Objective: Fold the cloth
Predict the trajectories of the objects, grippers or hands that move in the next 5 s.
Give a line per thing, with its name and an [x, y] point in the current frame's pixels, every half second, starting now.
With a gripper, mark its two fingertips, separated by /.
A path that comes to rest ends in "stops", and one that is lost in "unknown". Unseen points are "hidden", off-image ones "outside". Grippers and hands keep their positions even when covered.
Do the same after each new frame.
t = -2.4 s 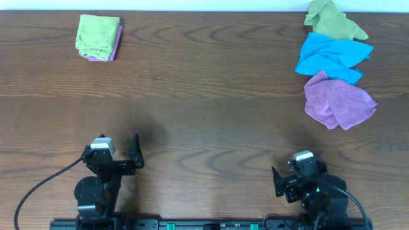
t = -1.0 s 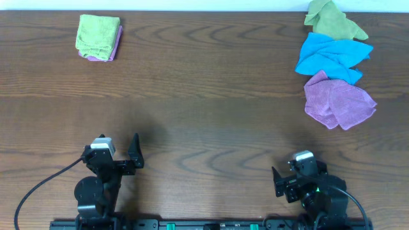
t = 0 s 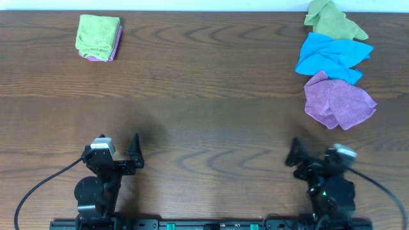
purple cloth: [337, 102] [337, 102] [337, 102] [337, 102] [337, 102] [337, 102] [337, 102] [337, 102] [329, 100] [307, 94] [286, 89]
robot's right gripper: [297, 138]/[325, 148] [350, 123]/[367, 149] [375, 103]/[390, 130] [343, 102]/[357, 124] [345, 120]/[358, 144] [343, 117]/[351, 134] [346, 116]/[351, 128] [345, 115]/[349, 128] [346, 116]/[346, 116] [327, 74]/[327, 74] [258, 55]/[258, 55]

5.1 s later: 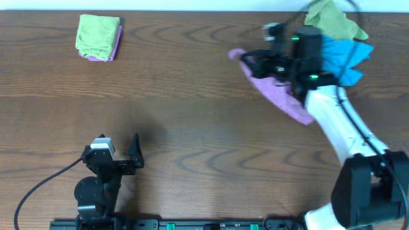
purple cloth: [281, 88] [224, 98] [198, 114] [196, 115] [196, 116] [198, 123] [201, 129] stops
robot's left gripper: [106, 136]/[136, 136] [106, 136]/[136, 136] [106, 136]/[136, 136] [106, 136]/[136, 136] [106, 136]/[136, 136] [106, 136]/[136, 136] [106, 136]/[136, 136] [106, 136]/[136, 136] [106, 136]/[136, 136] [106, 134]/[137, 135] [139, 140]/[153, 141]
robot's right gripper: [239, 57]/[239, 57] [190, 93]/[190, 93] [177, 141]/[197, 119] [209, 133]/[226, 117] [212, 134]/[213, 133] [201, 157]/[201, 157] [191, 181]/[193, 179] [182, 143]/[196, 132] [197, 95]/[197, 95] [228, 98]/[245, 92] [249, 126]/[281, 109]

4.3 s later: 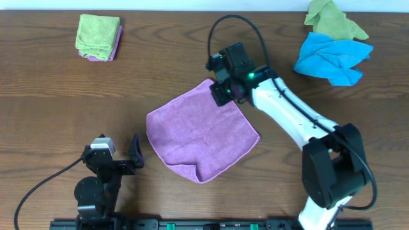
robot's left gripper: [106, 136]/[136, 136] [130, 137]/[149, 139] [145, 136]/[157, 139] [141, 114]/[165, 110] [151, 118]/[178, 123] [162, 123]/[163, 124] [151, 118]/[151, 118] [156, 125]/[157, 125] [167, 124]/[176, 123] [165, 119]/[180, 118] [163, 119]/[177, 118]
robot's right gripper: [218, 92]/[218, 92] [243, 107]/[275, 92] [252, 137]/[284, 118] [250, 126]/[282, 107] [253, 120]/[286, 101] [257, 122]/[292, 104] stops

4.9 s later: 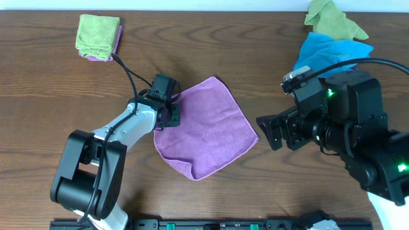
purple cloth: [203, 127] [202, 127] [202, 127] [202, 126] [201, 124] [201, 124] [200, 124] [196, 127] [192, 129] stops
robot's left gripper: [165, 117]/[176, 117] [163, 103]/[175, 103] [160, 116]/[161, 116] [159, 111]/[159, 111] [158, 96]/[159, 96] [152, 100]/[153, 100] [159, 109]/[159, 109] [160, 110]/[160, 109] [159, 100]/[160, 100] [151, 98]/[156, 97] [140, 122]/[150, 121]
robot's right gripper: [258, 120]/[293, 102] [255, 117]/[289, 100] [255, 117]/[289, 100] [258, 114]/[282, 102] [252, 116]/[252, 116] [243, 131]/[243, 131] [243, 148]/[243, 148] [242, 150]/[242, 150] [221, 162]/[221, 162] [217, 165]/[217, 165] [220, 155]/[241, 148]

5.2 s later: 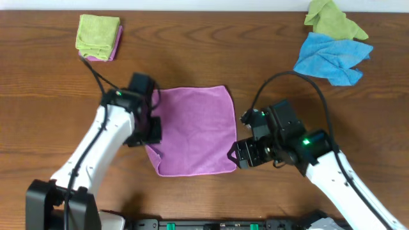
purple cloth: [190, 131] [190, 131] [190, 131] [190, 131] [190, 131] [190, 131] [190, 131] [191, 130] [191, 123] [191, 115] [190, 106]
robot's left gripper: [147, 141]/[158, 139] [154, 161]/[169, 161] [160, 159]/[161, 159] [159, 161]/[159, 161] [159, 160]/[160, 160] [159, 160]/[160, 160] [159, 160]/[160, 160] [159, 160]/[160, 160] [155, 144]/[156, 144] [150, 124]/[150, 124] [150, 101]/[151, 100]
robot's right gripper: [228, 156]/[250, 150] [231, 162]/[253, 156] [237, 164]/[259, 159] [229, 180]/[244, 179] [227, 176]/[242, 178] [225, 171]/[235, 174] [228, 166]/[235, 169] [234, 165]/[234, 165] [242, 141]/[242, 141] [228, 120]/[228, 120] [226, 83]/[226, 83]

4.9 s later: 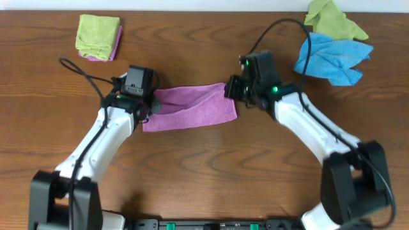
purple cloth: [190, 108] [190, 99] [190, 100] [190, 102] [190, 102] [190, 102] [193, 104] [195, 106] stops
robot's left gripper: [147, 104]/[148, 104] [143, 83]/[144, 82] [145, 103]/[145, 103] [145, 110]/[146, 109] [144, 92]/[145, 92] [155, 95]/[155, 95] [155, 95]/[155, 95] [162, 95]/[162, 95] [160, 107]/[161, 106] [160, 109]/[161, 109] [161, 110]/[161, 110]
robot's right gripper: [226, 86]/[226, 86] [223, 68]/[223, 68] [227, 85]/[227, 85] [230, 95]/[230, 95] [232, 79]/[232, 79] [226, 87]/[226, 87] [233, 105]/[233, 105] [236, 112]/[236, 112] [233, 88]/[261, 89] [239, 98]/[261, 101] [231, 102]/[249, 109]

